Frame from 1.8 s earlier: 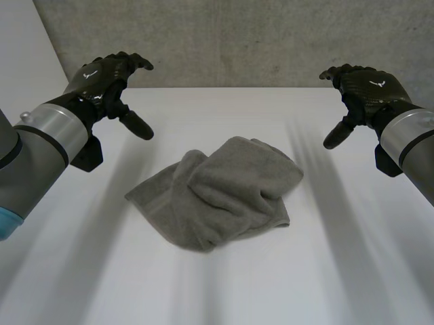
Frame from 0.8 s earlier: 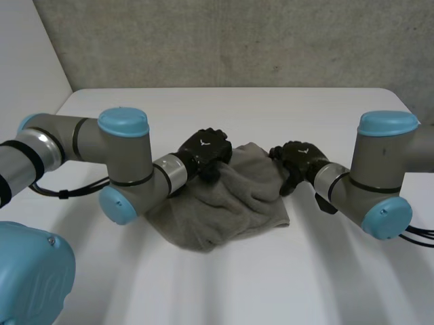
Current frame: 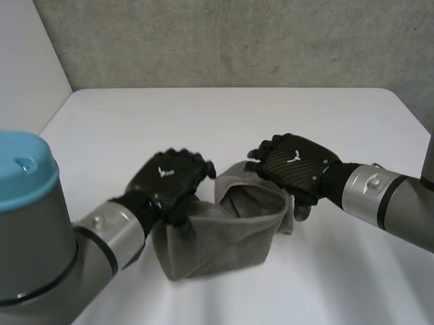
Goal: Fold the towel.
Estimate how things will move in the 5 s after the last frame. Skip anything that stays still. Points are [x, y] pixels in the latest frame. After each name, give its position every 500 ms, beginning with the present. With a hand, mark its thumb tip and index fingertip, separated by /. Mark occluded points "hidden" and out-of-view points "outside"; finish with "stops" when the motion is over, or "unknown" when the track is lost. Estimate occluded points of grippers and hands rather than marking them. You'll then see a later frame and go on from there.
gray towel: [214, 222] [213, 222] [213, 222] [213, 222] [210, 220] [220, 133] [215, 147] [207, 181] [207, 181] [204, 179] [199, 181]
left robot hand: [188, 232]/[212, 175] [182, 237]/[210, 181] [220, 299]/[250, 205] [201, 303]/[234, 233] [188, 268]/[206, 237] [143, 105]/[154, 80] [143, 148]/[154, 124] [155, 226]/[167, 204] [144, 222]/[158, 201] [125, 211]/[136, 189] [105, 199]/[109, 175]
right robot hand: [300, 217]/[247, 167] [290, 213]/[245, 148] [298, 201]/[258, 176] [276, 215]/[249, 196] [275, 223]/[262, 209] [312, 64]/[301, 49] [301, 123]/[287, 106] [283, 221]/[267, 201] [280, 234]/[261, 177] [256, 221]/[246, 171] [273, 202]/[273, 149]

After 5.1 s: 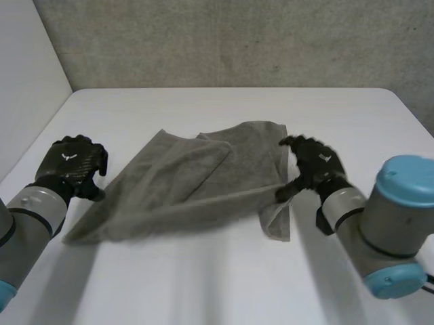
gray towel: [198, 182] [200, 192] [200, 192] [200, 192] [202, 189] [212, 162] [209, 90] [214, 76] [233, 173] [235, 183] [235, 185]
left robot hand: [101, 197]/[103, 173] [123, 231]/[134, 178] [117, 251]/[134, 200] [118, 261]/[134, 220] [119, 237]/[129, 215] [103, 182]/[111, 164] [94, 99]/[103, 87] [95, 82]/[105, 70] [118, 188]/[126, 167] [122, 195]/[129, 175] [120, 196]/[127, 176]
right robot hand: [279, 198]/[281, 144] [273, 209]/[267, 163] [283, 217]/[273, 160] [292, 221]/[280, 176] [293, 217]/[284, 197] [311, 171]/[297, 155] [304, 98]/[288, 76] [292, 91]/[274, 67] [284, 211]/[258, 182] [306, 231]/[282, 193] [331, 246]/[309, 203]

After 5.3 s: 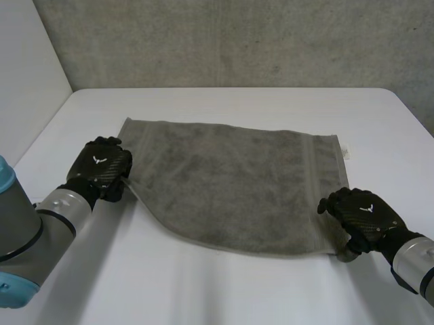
gray towel: [235, 185] [235, 185] [238, 182] [240, 183] [241, 183] [241, 179] [239, 177] [240, 180] [248, 173] [246, 175] [224, 160]
left robot hand: [119, 195]/[126, 175] [119, 195]/[125, 176] [122, 198]/[127, 180] [124, 200]/[129, 183] [122, 199]/[127, 183] [118, 203]/[124, 187] [117, 204]/[124, 188] [125, 182]/[132, 165] [144, 158]/[151, 139] [144, 156]/[156, 132] [126, 113]/[141, 71]
right robot hand: [342, 256]/[320, 211] [340, 254]/[319, 217] [349, 234]/[328, 181] [341, 232]/[322, 184] [342, 240]/[324, 208] [362, 225]/[347, 206] [382, 186]/[372, 174] [377, 162]/[365, 149] [346, 146]/[332, 127] [335, 150]/[321, 129] [348, 123]/[331, 70]

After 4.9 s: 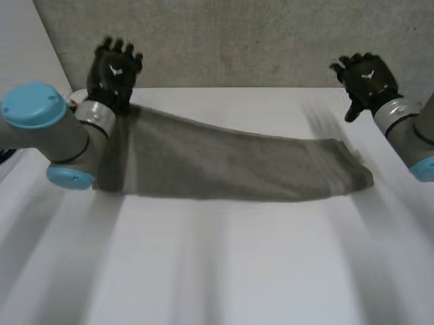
gray towel: [224, 158] [227, 169] [230, 172] [231, 172] [231, 172] [232, 172] [240, 175] [245, 178] [246, 182] [247, 186] [250, 190]
left robot hand: [125, 110]/[139, 66] [132, 124]/[149, 88] [129, 161]/[148, 117] [117, 189]/[134, 145] [103, 213]/[116, 173] [100, 210]/[112, 171] [100, 207]/[111, 167] [103, 206]/[115, 165] [110, 205]/[122, 162] [116, 204]/[130, 160] [137, 210]/[150, 165]
right robot hand: [349, 119]/[332, 66] [345, 139]/[324, 86] [342, 156]/[319, 105] [349, 168]/[332, 134] [358, 178]/[349, 166] [361, 185]/[348, 173] [371, 184]/[360, 170] [357, 181]/[342, 160] [322, 181]/[296, 145] [288, 181]/[250, 131] [292, 177]/[261, 136]

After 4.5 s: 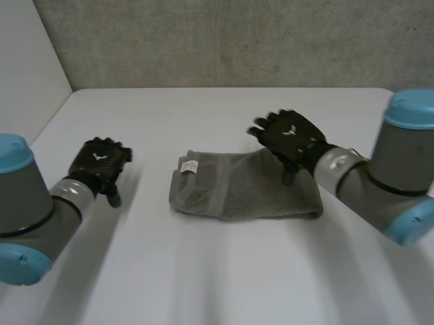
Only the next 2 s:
gray towel: [247, 186] [250, 190] [254, 194] [253, 198] [238, 202]
left robot hand: [116, 204]/[130, 160] [137, 210]/[150, 165] [158, 217]/[171, 171] [171, 219]/[183, 172] [152, 205]/[160, 154]
right robot hand: [288, 181]/[250, 131] [292, 177]/[261, 136] [297, 173]/[273, 141] [289, 178]/[268, 151] [232, 221]/[200, 180]

